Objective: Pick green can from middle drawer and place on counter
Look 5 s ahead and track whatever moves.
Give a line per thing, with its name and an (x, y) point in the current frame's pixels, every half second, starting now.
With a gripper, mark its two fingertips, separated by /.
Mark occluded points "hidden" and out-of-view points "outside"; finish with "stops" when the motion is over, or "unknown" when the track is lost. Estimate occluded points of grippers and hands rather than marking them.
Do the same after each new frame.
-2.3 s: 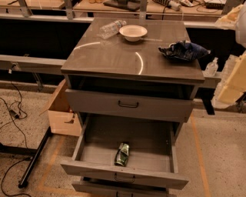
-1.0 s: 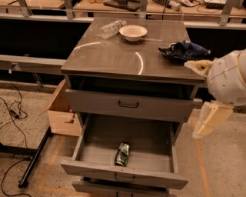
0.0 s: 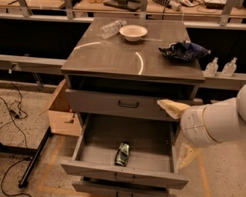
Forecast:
robot gripper with yellow fingers: (158, 102)/(178, 168) (156, 101)/(178, 163) (151, 102)/(177, 154) (143, 105)/(175, 147) (135, 114)/(170, 146) (134, 120)/(171, 149) (128, 127)/(165, 153) (120, 134)/(155, 155) (113, 138)/(146, 155) (108, 143)/(140, 156) (107, 147)/(139, 161)

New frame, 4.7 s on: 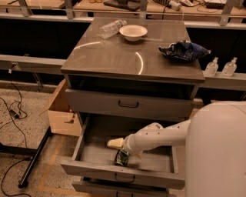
green can: (122, 154) (122, 154) (122, 154) (122, 154) (122, 154) (123, 155) (126, 155) (134, 151) (143, 147) (151, 139) (159, 130)
robot gripper with yellow fingers: (108, 144)/(140, 158) (107, 149)/(139, 163) (107, 150)/(138, 164) (107, 150)/(137, 163) (109, 152)/(135, 163) (113, 154)/(132, 161) (117, 152)/(133, 159) (125, 147)/(141, 156) (133, 142)/(149, 153) (141, 132)/(155, 145) (150, 122)/(163, 136)

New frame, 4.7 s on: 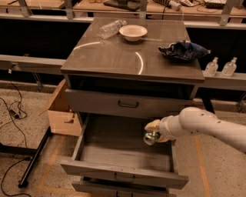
green can: (154, 135) (162, 127) (167, 122) (171, 120) (173, 110) (174, 94) (169, 71) (163, 55) (155, 50) (146, 45) (142, 46)
robot gripper with yellow fingers: (145, 128)/(159, 141) (153, 119)/(166, 133) (158, 114)/(171, 129) (162, 110)/(176, 127) (164, 100)/(179, 118) (165, 84)/(179, 102) (160, 62)/(174, 80) (153, 47)/(167, 64) (144, 44)/(160, 58) (135, 41)/(152, 52) (132, 42)/(149, 51)

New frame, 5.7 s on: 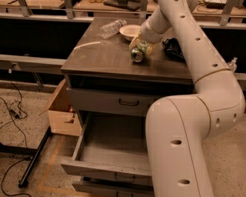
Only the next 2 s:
robot gripper with yellow fingers: (130, 47)/(148, 55) (128, 45)/(149, 55) (123, 39)/(154, 55) (124, 31)/(162, 55) (133, 19)/(173, 45)

